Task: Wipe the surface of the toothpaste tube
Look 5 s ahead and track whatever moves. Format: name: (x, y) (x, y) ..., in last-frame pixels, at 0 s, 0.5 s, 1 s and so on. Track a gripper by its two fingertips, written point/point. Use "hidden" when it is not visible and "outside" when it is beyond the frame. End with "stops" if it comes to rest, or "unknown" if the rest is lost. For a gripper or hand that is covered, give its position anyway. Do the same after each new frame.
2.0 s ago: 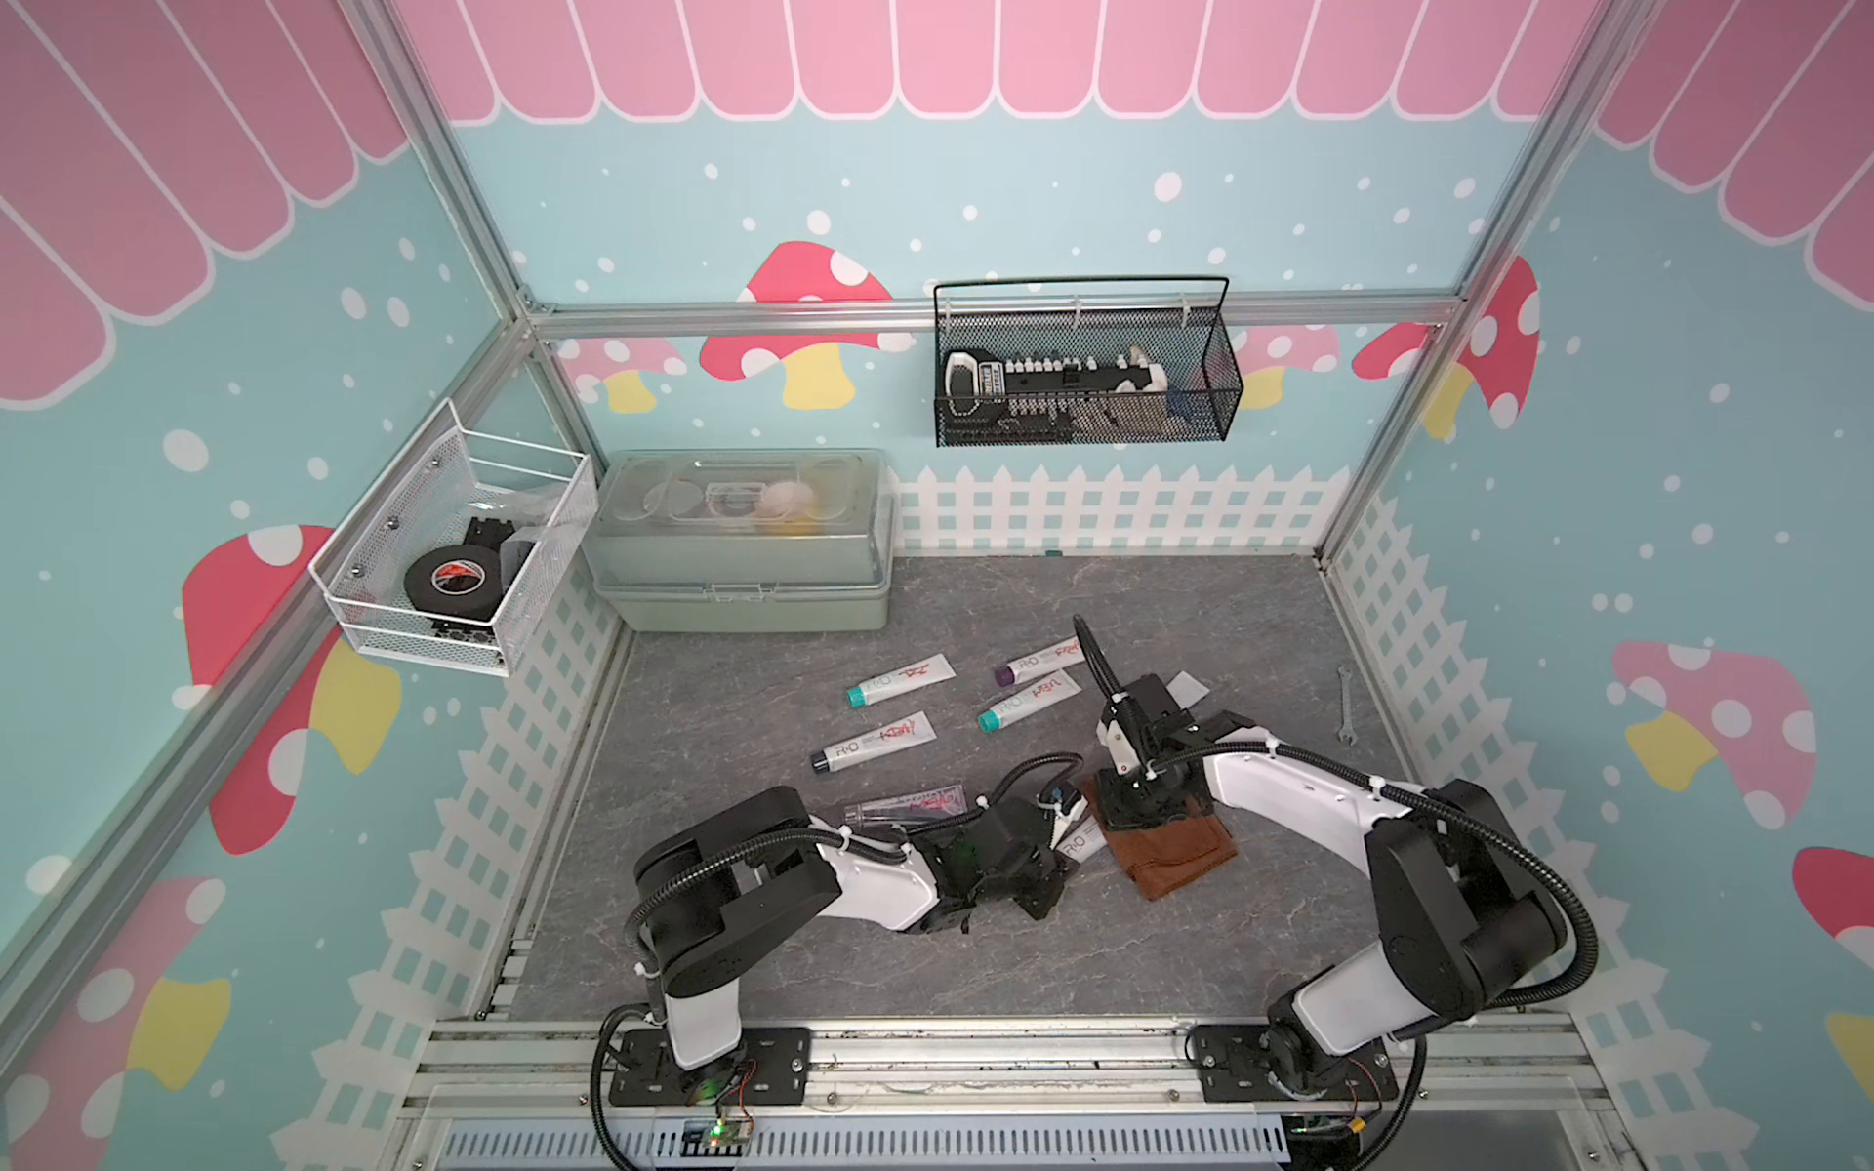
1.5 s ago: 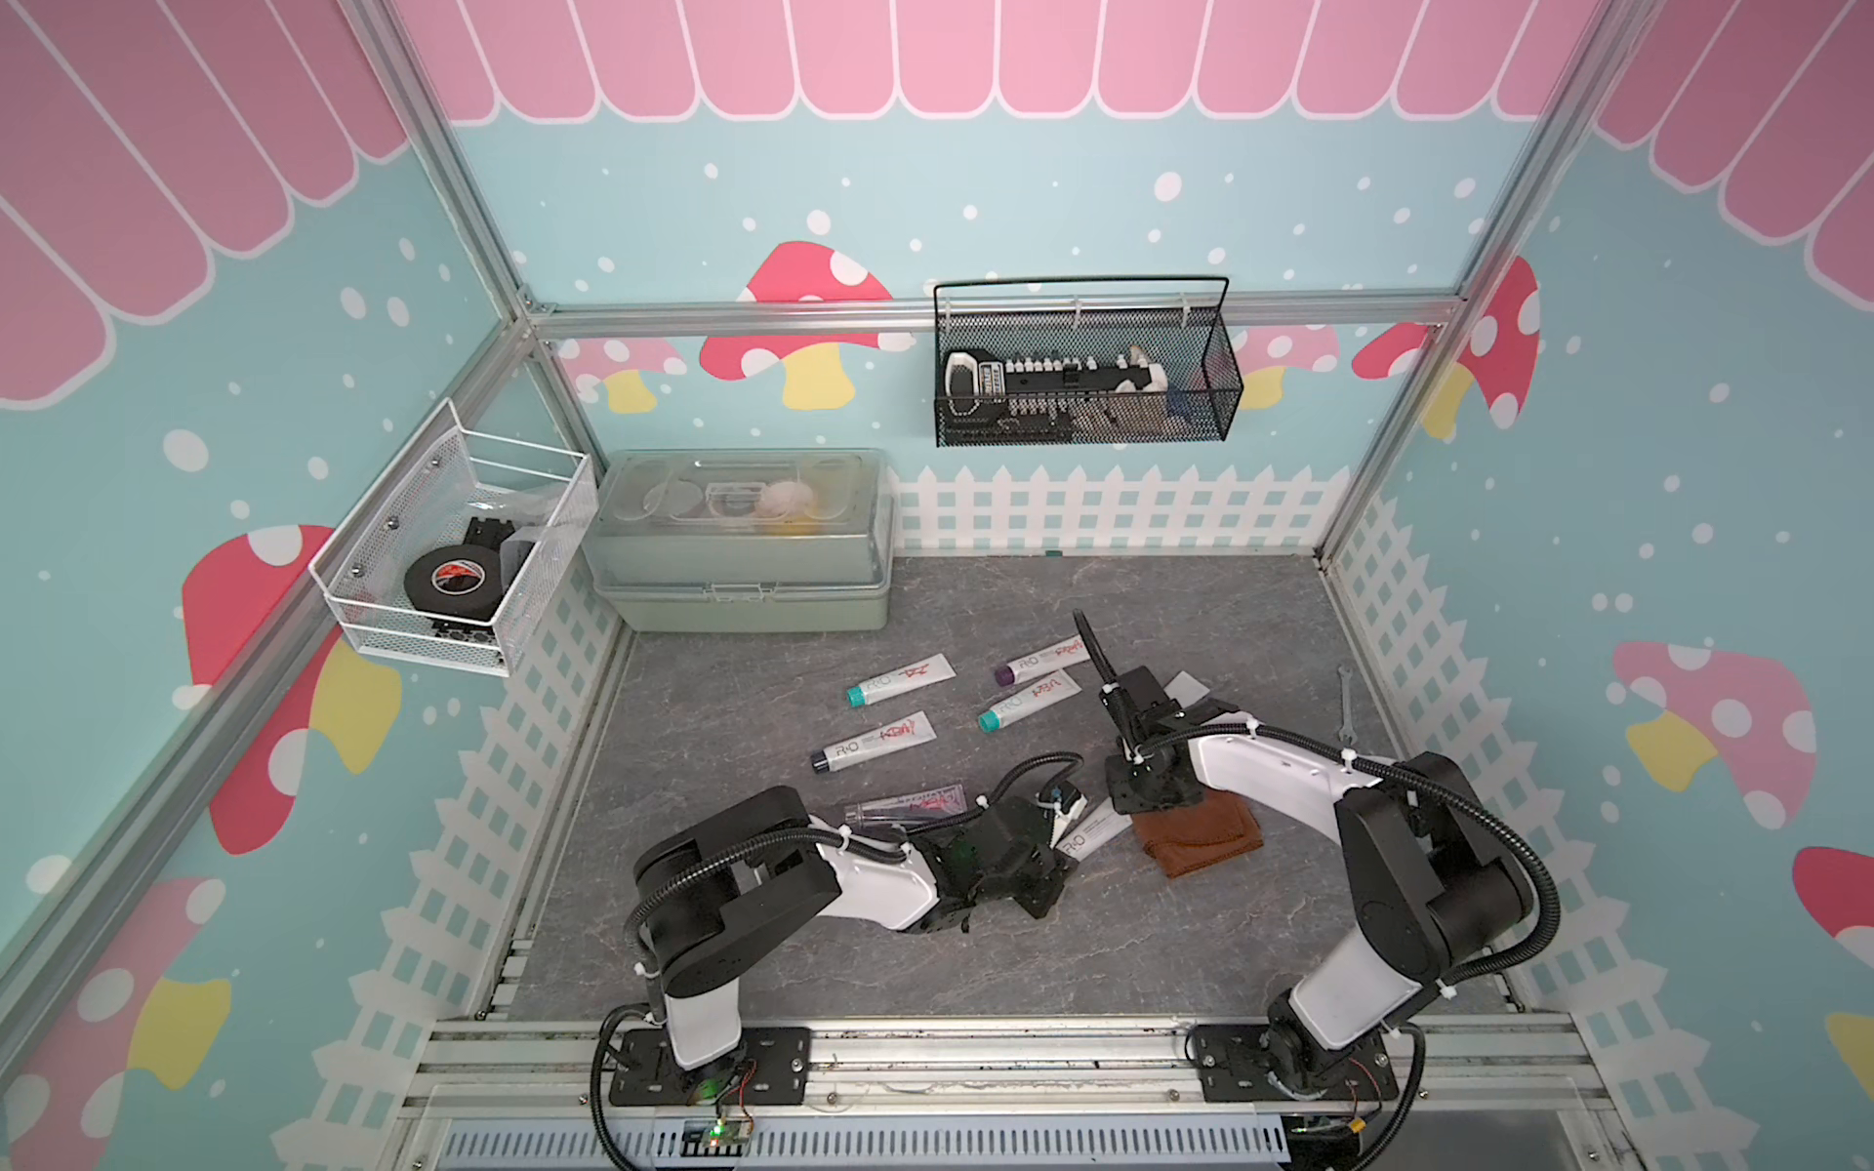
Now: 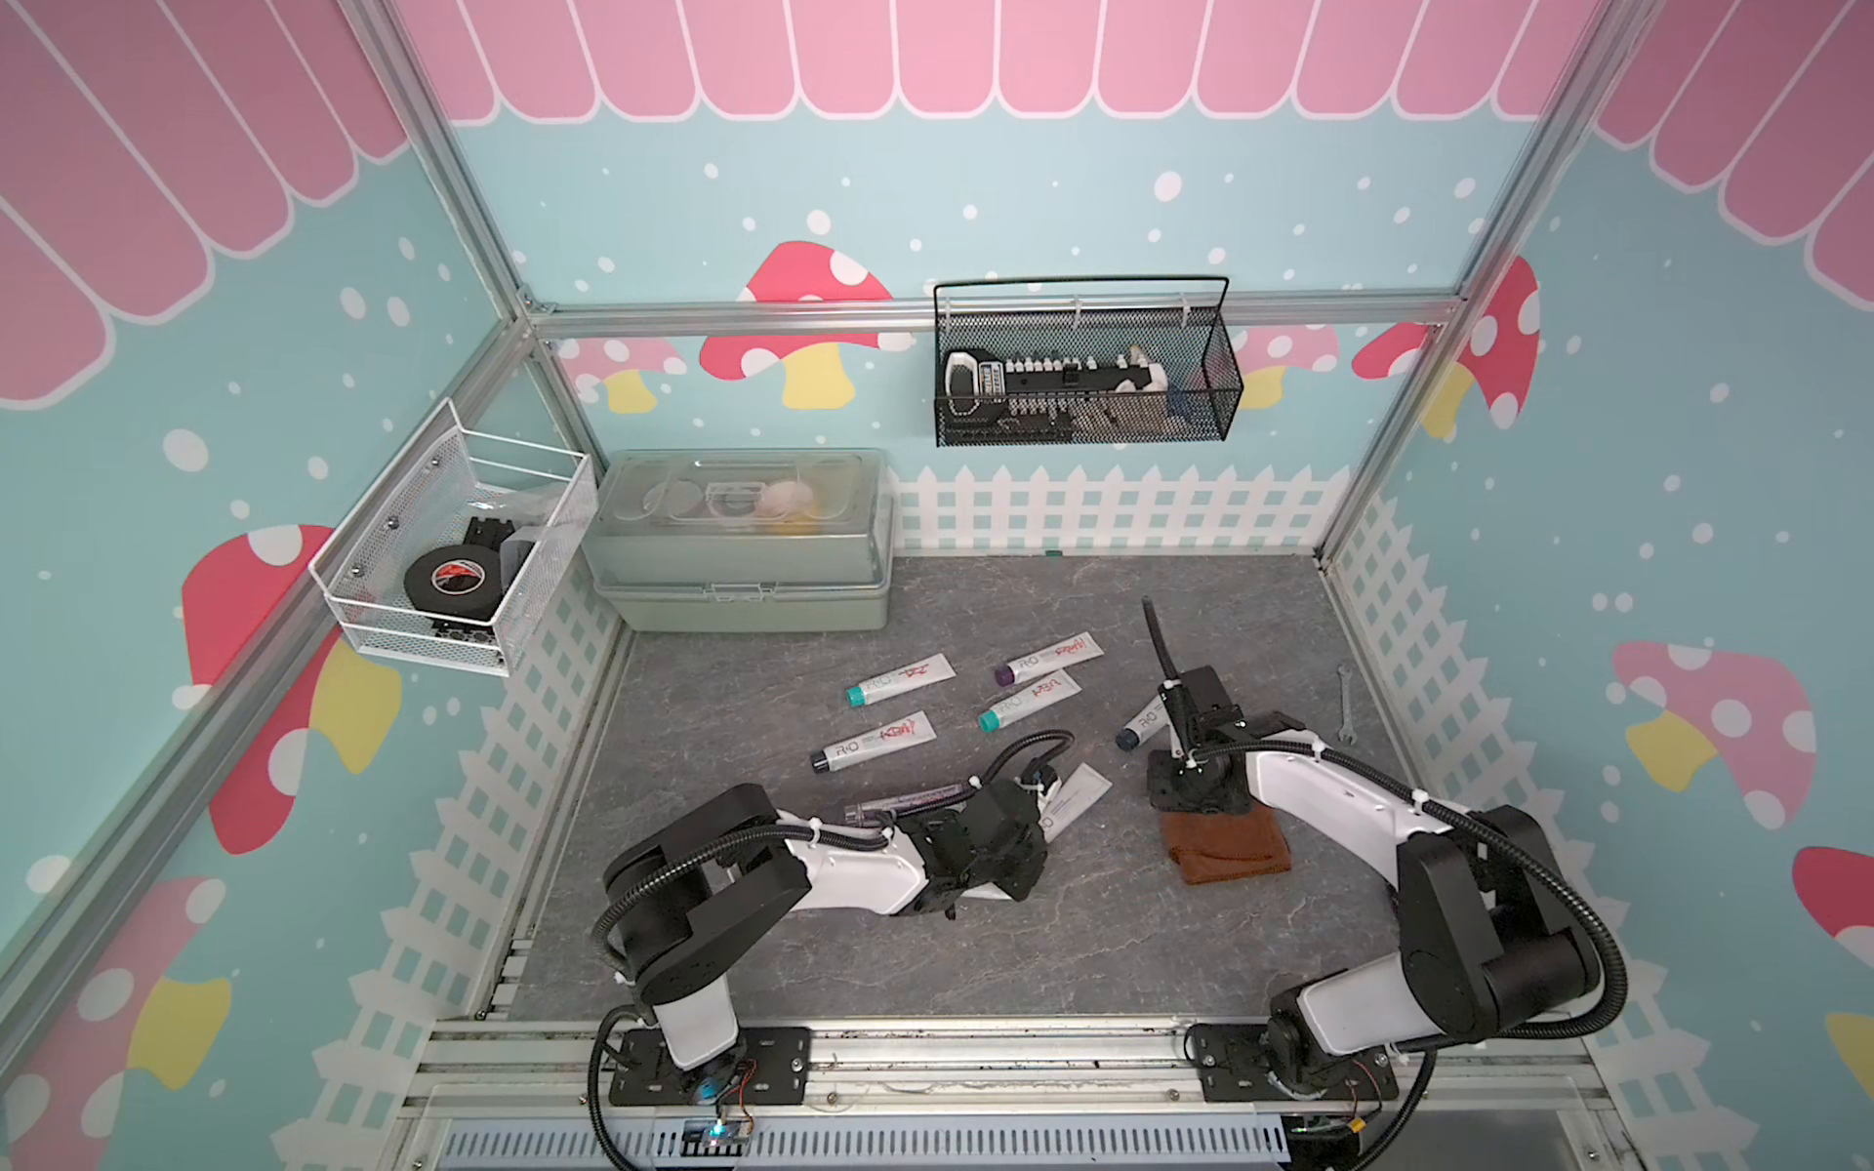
toothpaste tube with purple cap: (1066, 805) (1061, 737) (1100, 704) (1115, 698) stops
toothpaste tube with teal cap: (1031, 700) (1031, 700) hidden hidden hidden (1031, 700) (1029, 698) (1031, 704) (1060, 752) (1089, 800) (1103, 828)
robot's left gripper: (1029, 837)/(1043, 848) (1033, 762)/(1048, 770) (1078, 726)/(1092, 733) (1085, 709)/(1114, 726) (1037, 663)/(1075, 682) (981, 684)/(1018, 700) (988, 703)/(1024, 719) (1000, 717)/(1012, 722) (1016, 720)/(1029, 727) (1053, 808)/(1064, 817) (1067, 852)/(1077, 862)

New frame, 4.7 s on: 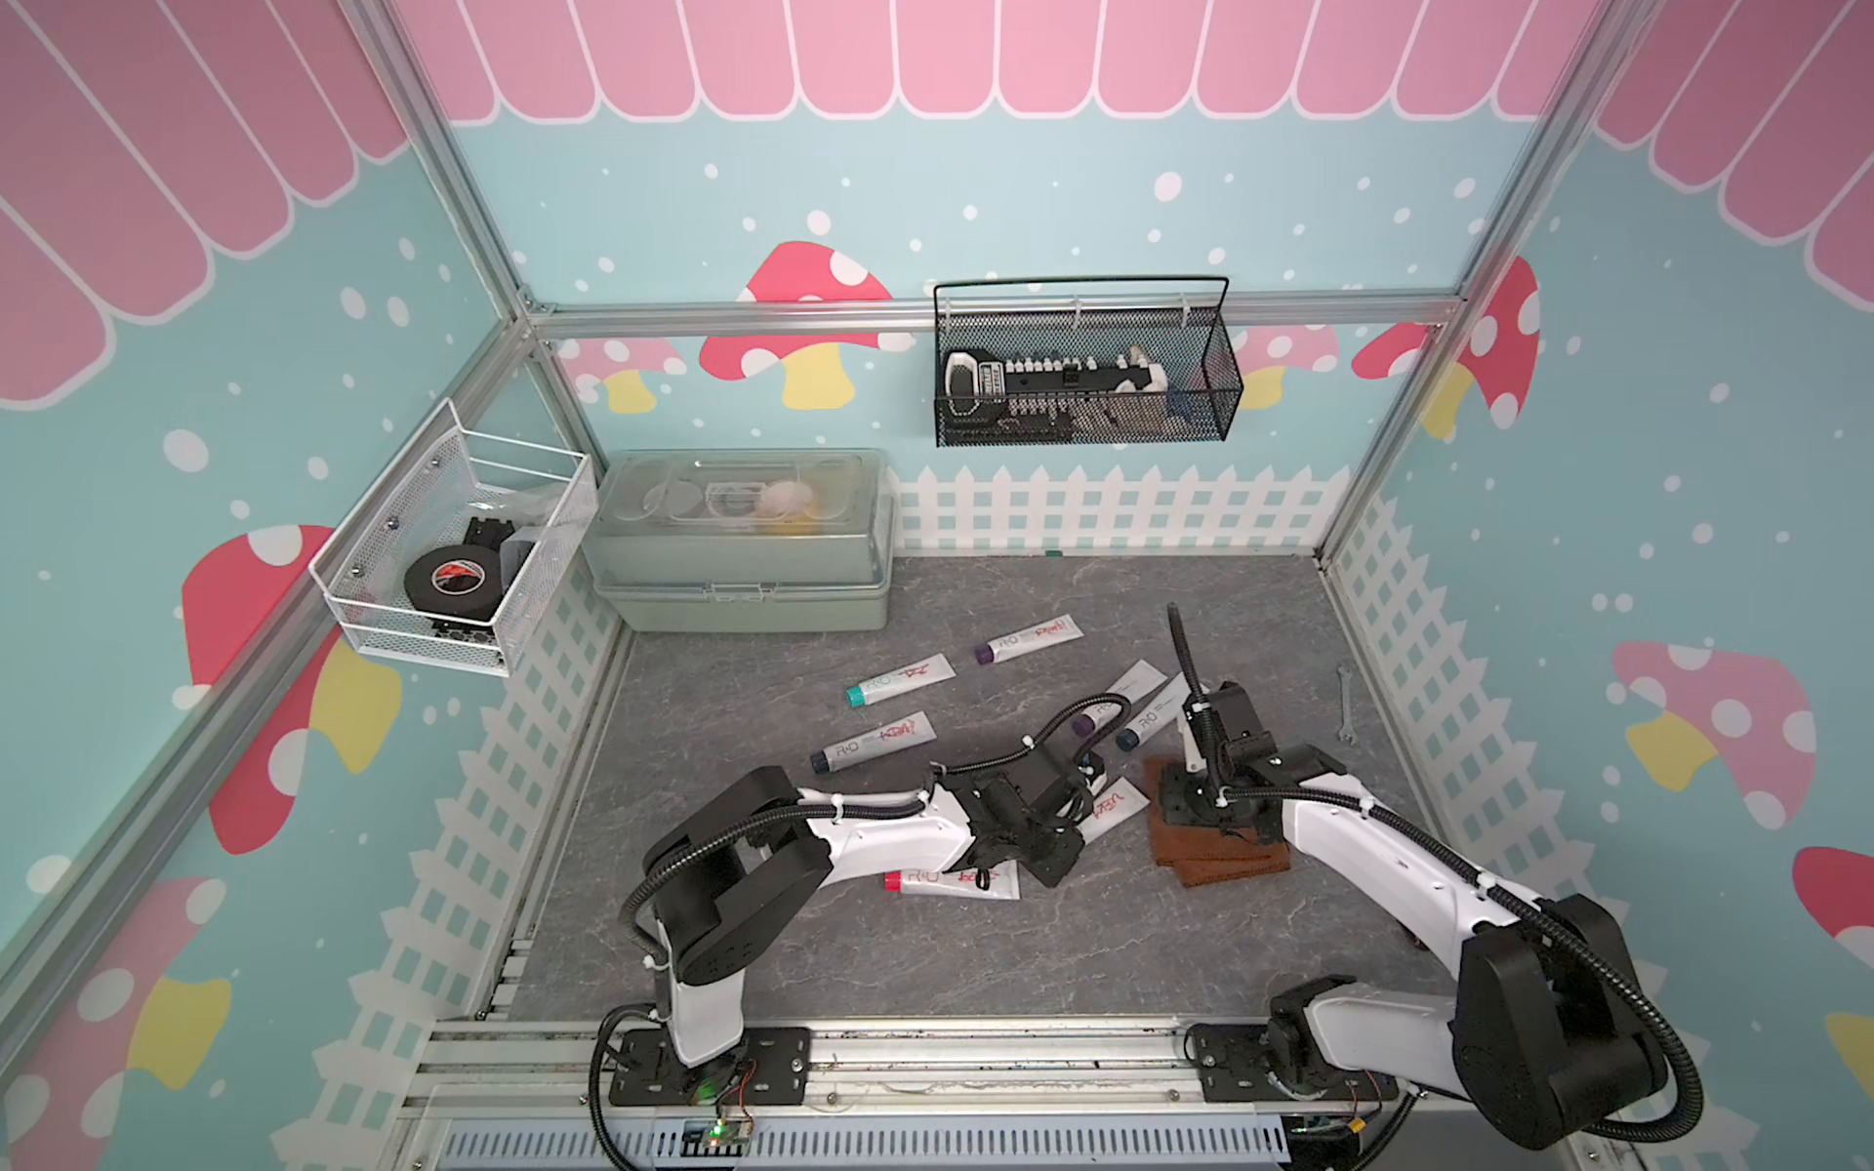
brown cloth: (1215, 834) (1215, 834) (1215, 831) (1207, 828) (1191, 843) (1194, 860) (1195, 853) (1174, 864) (1200, 861) (1171, 864) (1184, 859)
robot's right gripper: (1160, 799)/(1191, 800) (1153, 783)/(1182, 785) (1145, 781)/(1167, 782) (1164, 781)/(1167, 781) (1137, 811)/(1138, 811) (1131, 820)/(1132, 820) (1140, 811)/(1141, 811) (1111, 830)/(1112, 830) (1137, 818)/(1138, 818) (1111, 825)/(1112, 825) (1112, 825)/(1114, 825)

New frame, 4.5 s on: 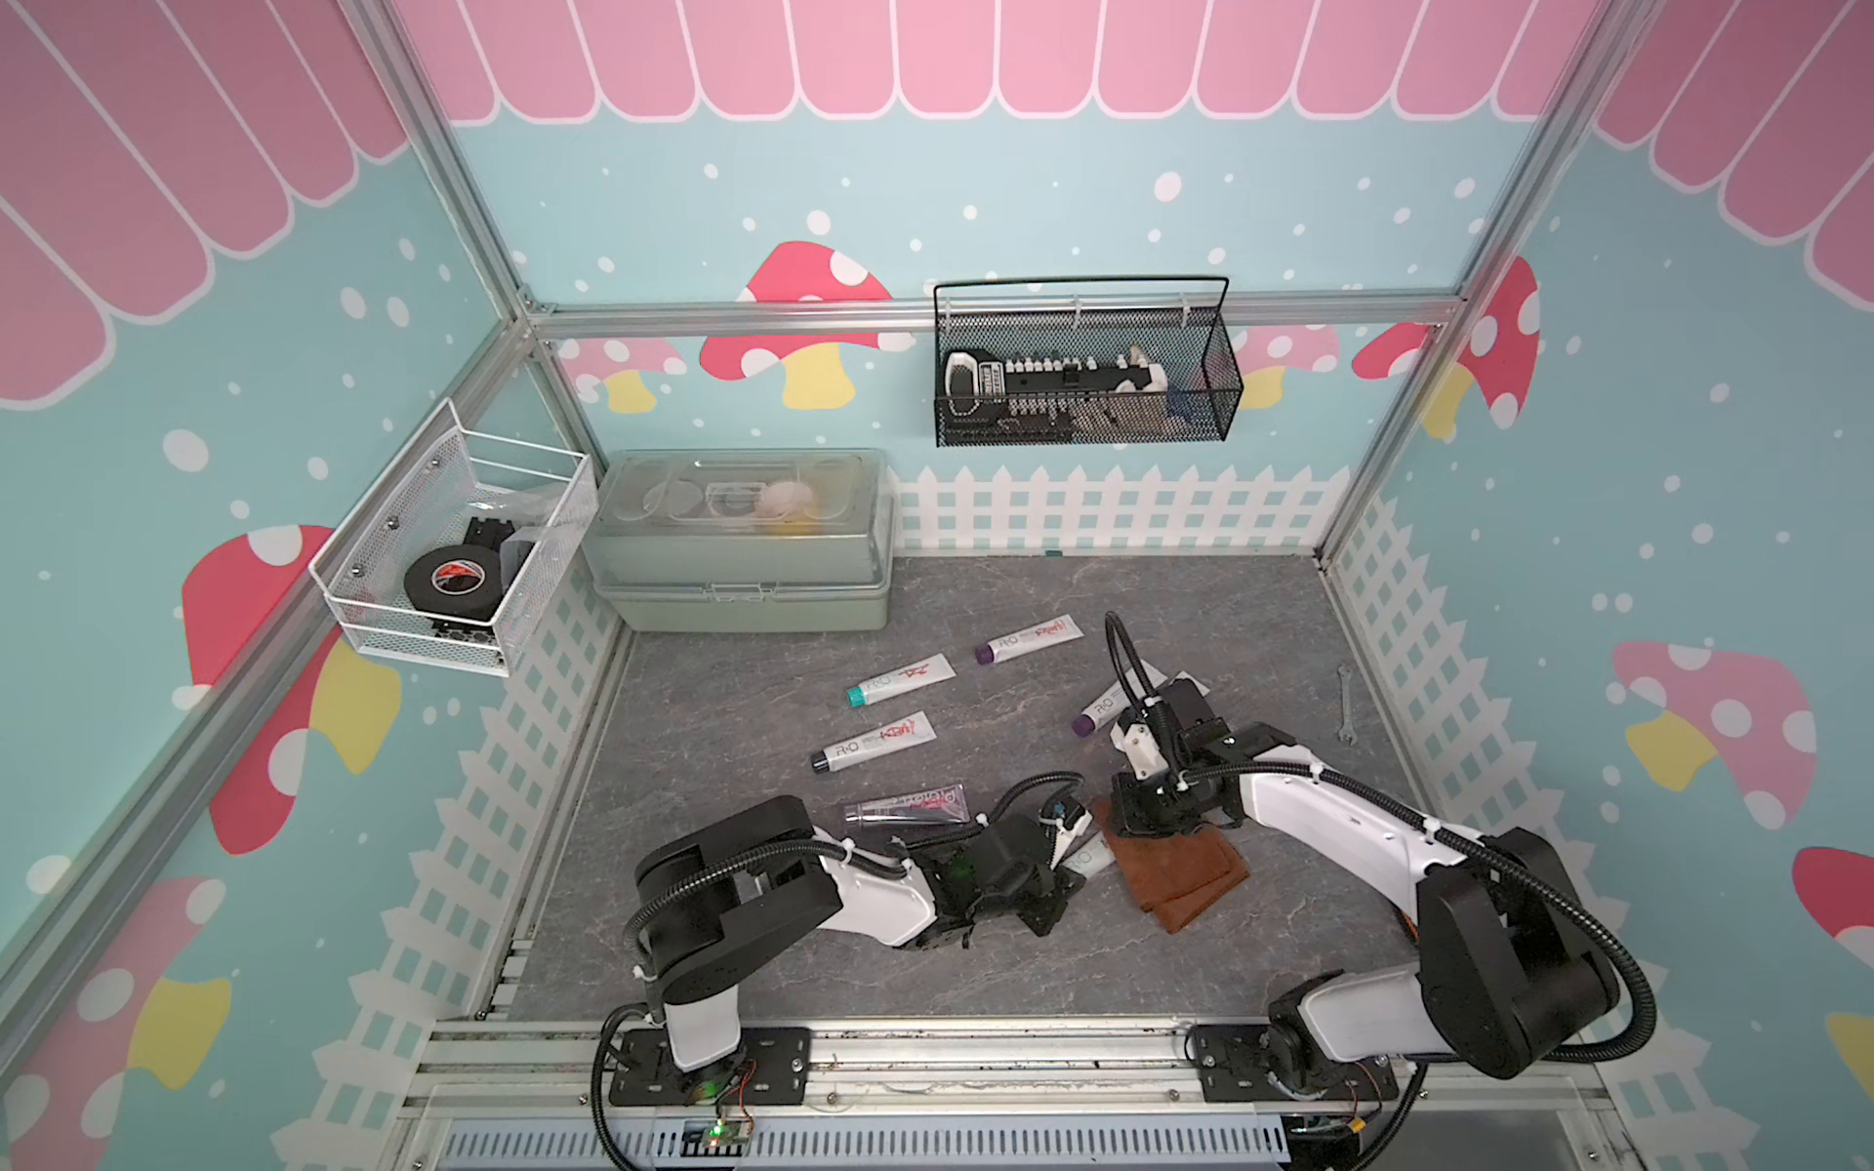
brown cloth: (1171, 864) (1184, 859) (1187, 858) (1183, 858) (1180, 858) (1178, 860) (1169, 856) (1193, 855) stops
robot's right gripper: (1111, 825)/(1112, 825) (1112, 826)/(1114, 825) (1164, 811)/(1166, 811) (1111, 823)/(1111, 823) (1118, 819)/(1119, 819) (1123, 818)/(1124, 818) (1104, 824)/(1105, 824) (1147, 802)/(1148, 802) (1114, 823)/(1115, 823) (1112, 818)/(1114, 818) (1141, 807)/(1142, 807)

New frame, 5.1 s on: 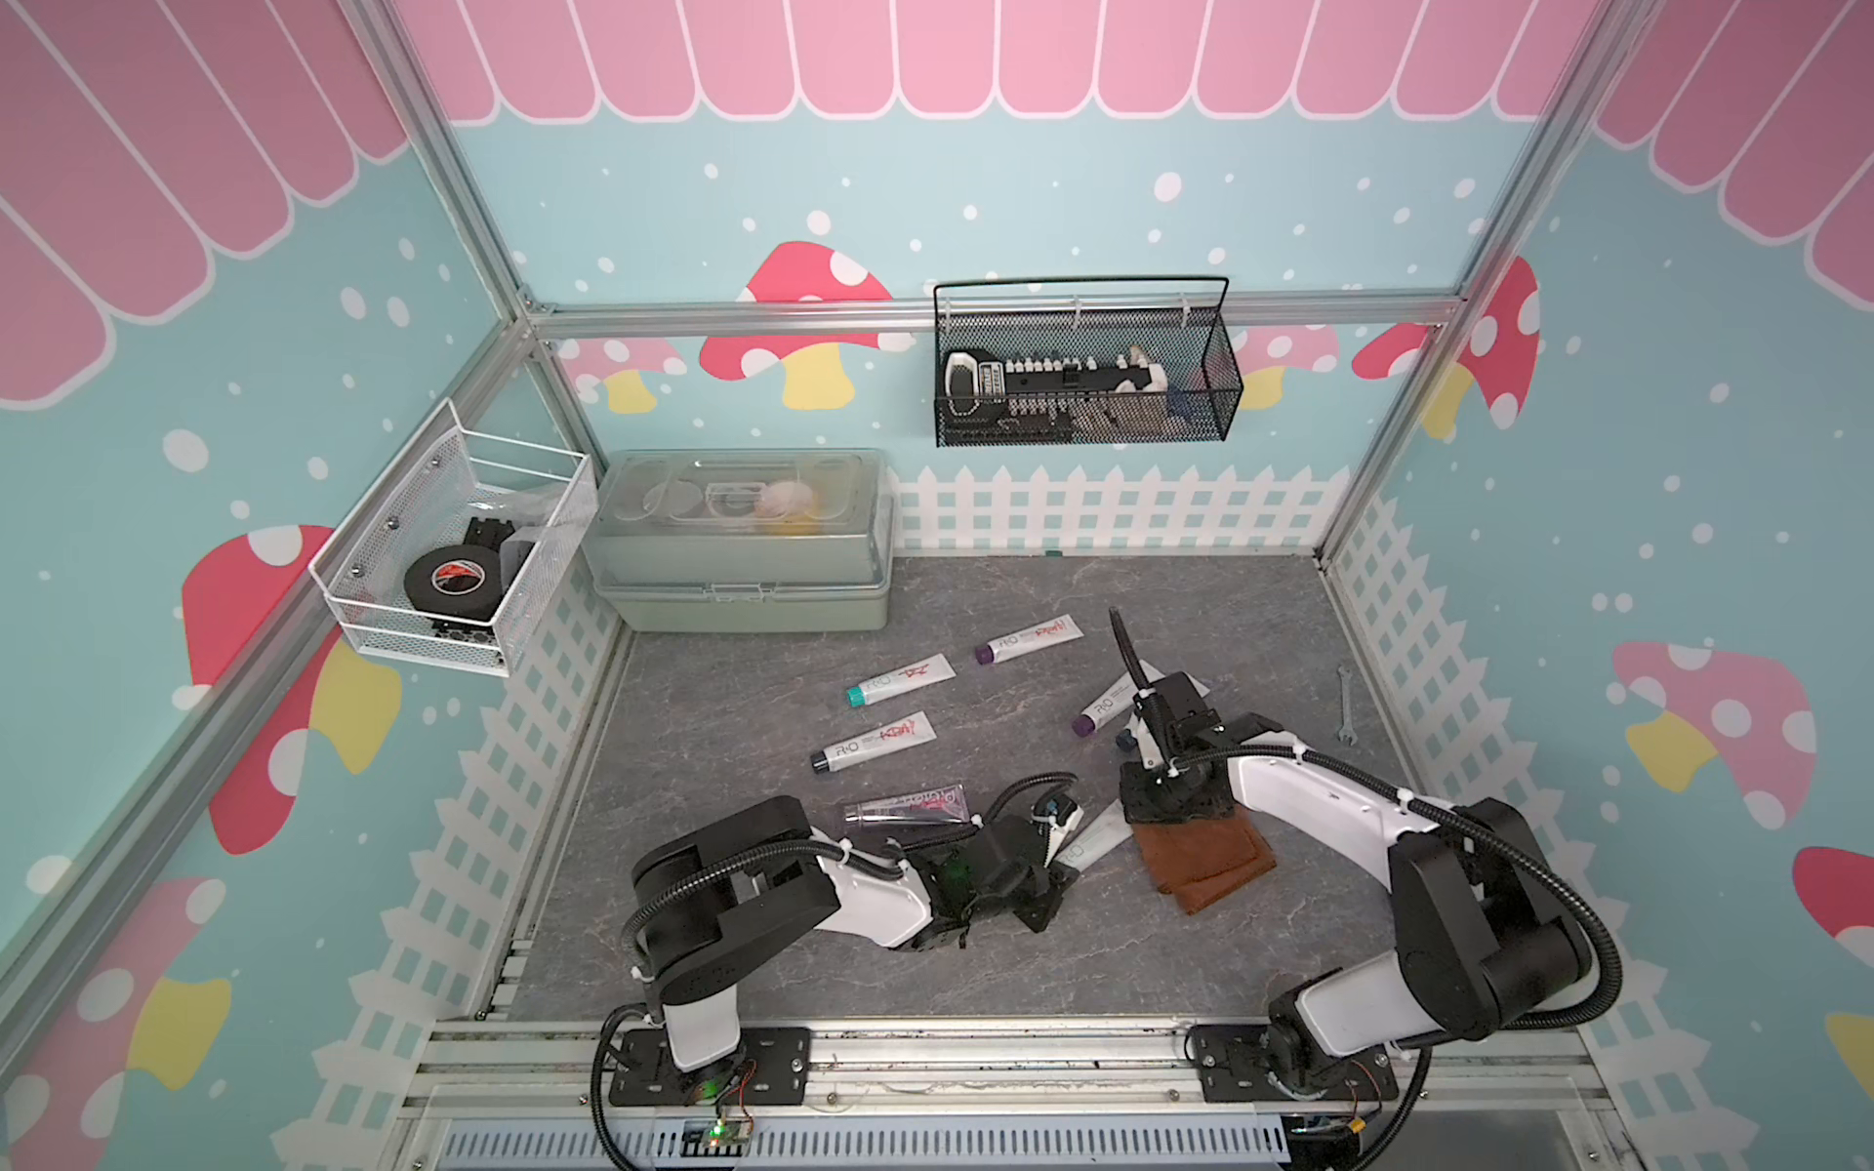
toothpaste tube with teal cap: (1092, 843) (1089, 843) (1063, 826) (1022, 758) (1054, 694) (1081, 691) stops
brown cloth: (1200, 852) (1162, 855) (1221, 843) stops
robot's left gripper: (1059, 864)/(1073, 876) (1058, 863)/(1072, 875) (1031, 851)/(1046, 862) (1000, 781)/(1016, 788) (1036, 710)/(1050, 716) (1045, 698)/(1076, 714) (1012, 633)/(1051, 649) (984, 628)/(1021, 642) (985, 643)/(1019, 659) (996, 655)/(1009, 661) (990, 676)/(1003, 682)
robot's right gripper: (1134, 809)/(1136, 809) (1104, 816)/(1105, 816) (1149, 797)/(1167, 798) (1137, 767)/(1177, 770) (1140, 786)/(1180, 789) stops

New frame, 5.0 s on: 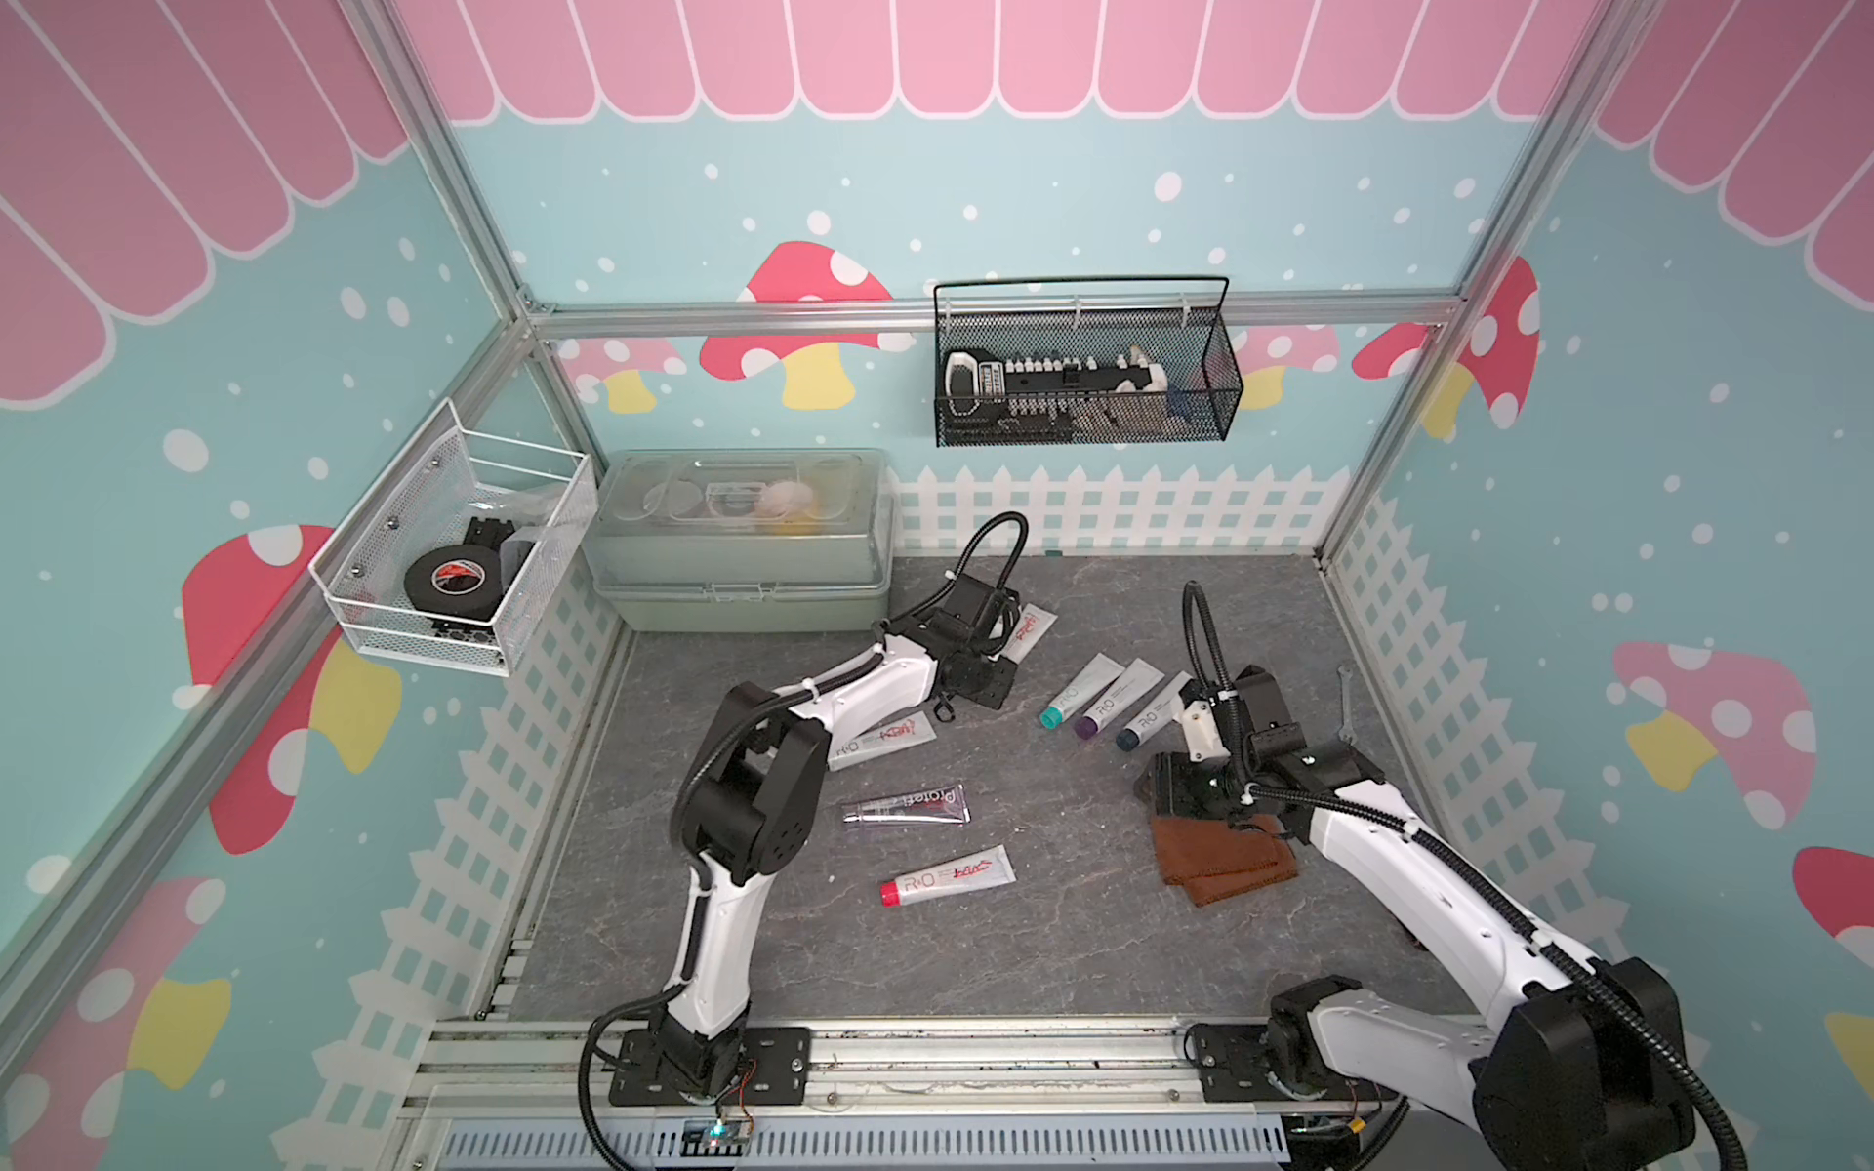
toothpaste tube with dark maroon cap: (1016, 644) (1077, 712) (1086, 817) (1081, 837) stops
brown cloth: (1221, 843) (1221, 843) (1221, 843) (1221, 843) (1221, 843) (1186, 837) (1162, 858) (1195, 852) (1163, 858) (1172, 854) (1185, 858)
robot's left gripper: (990, 676)/(1002, 682) (1038, 775)/(1051, 786) (1037, 853)/(1050, 866) (1032, 870)/(1051, 888) (1039, 872)/(1053, 884) stops
robot's right gripper: (1137, 789)/(1176, 792) (1140, 788)/(1179, 791) (1160, 779)/(1198, 783) (1148, 800)/(1183, 803) (1147, 798)/(1176, 800) (1134, 789)/(1140, 789) (1099, 824)/(1104, 824) (1127, 811)/(1133, 810) (1084, 833)/(1090, 832) (1111, 812)/(1119, 811) (1111, 817)/(1119, 817)

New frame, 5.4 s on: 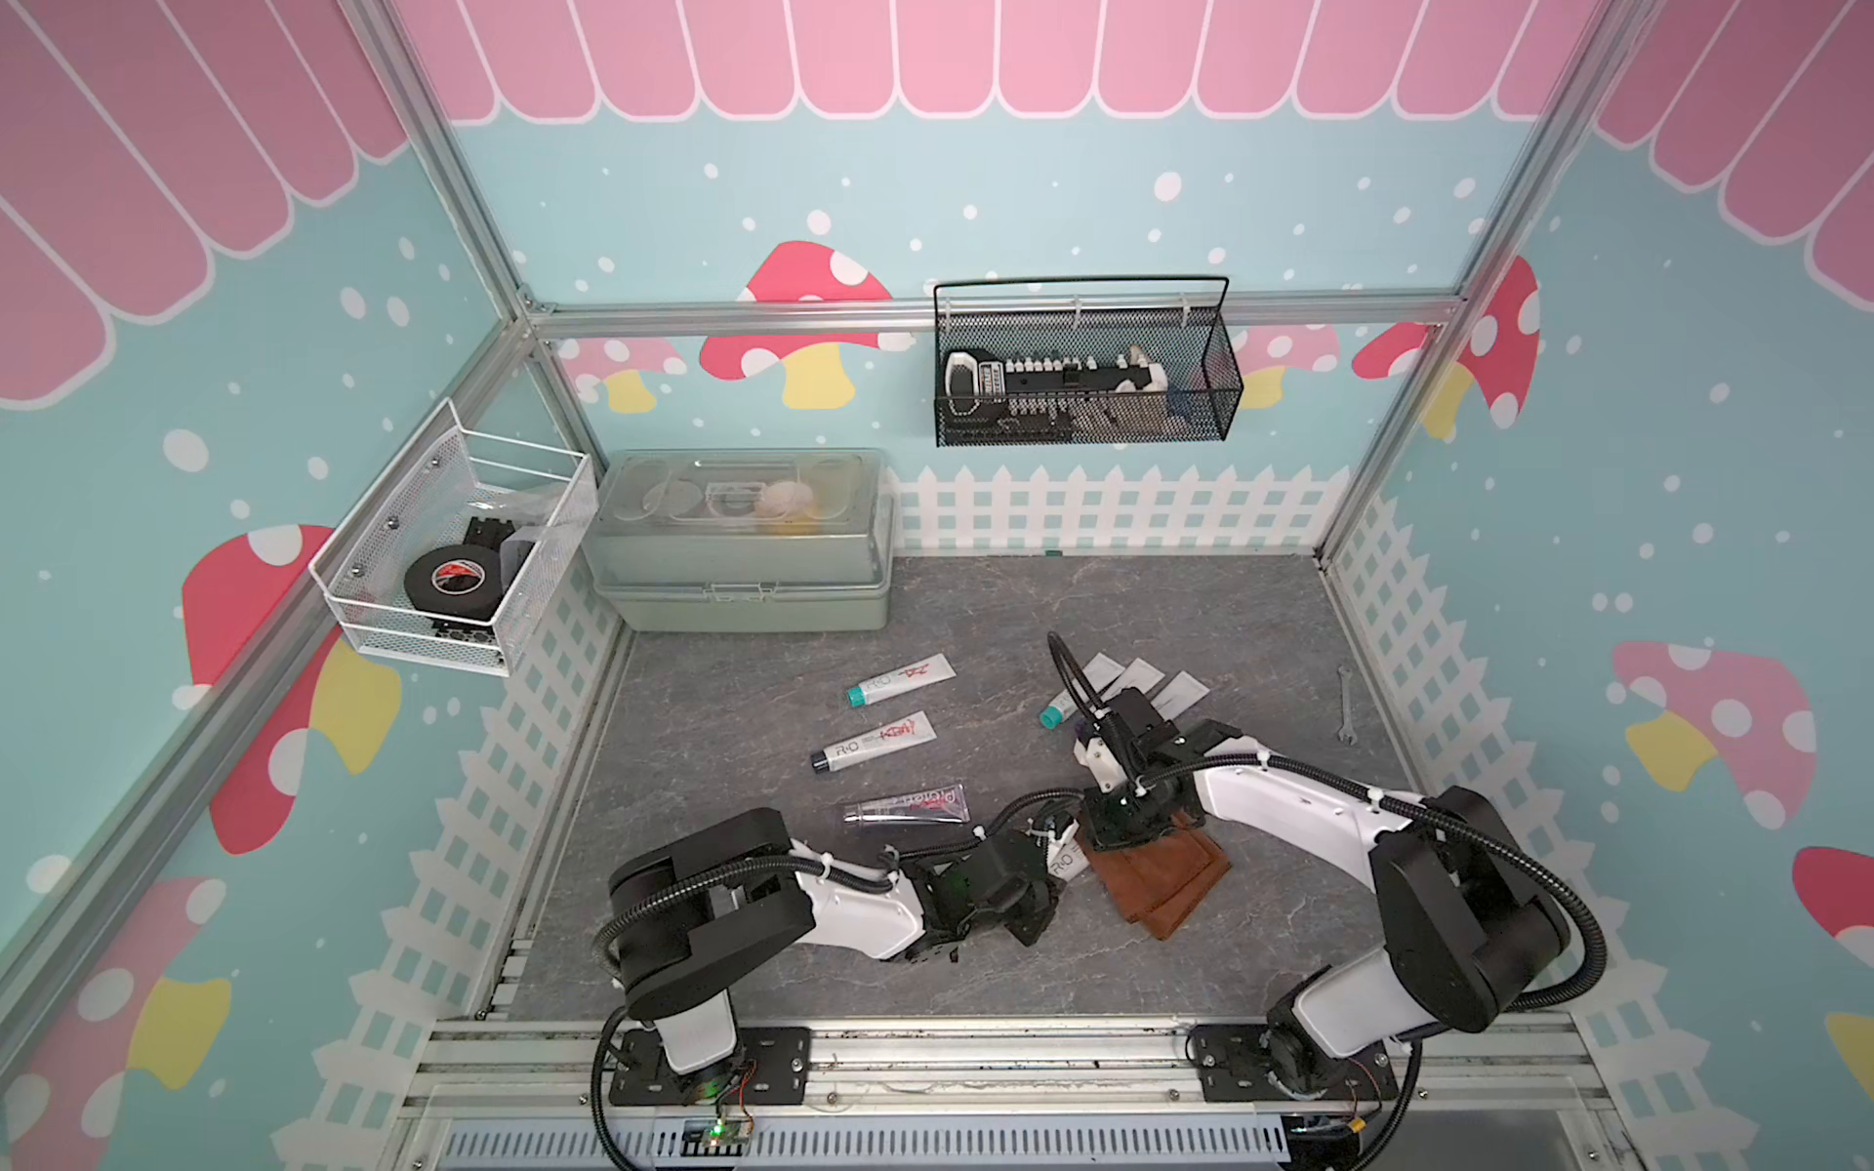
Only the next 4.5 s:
brown cloth: (1157, 869) (1186, 849) (1151, 864) (1170, 841) (1170, 835) (1177, 838) (1196, 840) (1160, 855) stops
robot's right gripper: (1090, 839)/(1096, 838) (1119, 814)/(1126, 812) (1086, 831)/(1093, 830) (1105, 806)/(1111, 805) (1131, 800)/(1138, 800) (1084, 818)/(1090, 817) (1123, 795)/(1129, 794) (1095, 821)/(1101, 820) (1103, 812)/(1109, 811) (1122, 810)/(1128, 810)

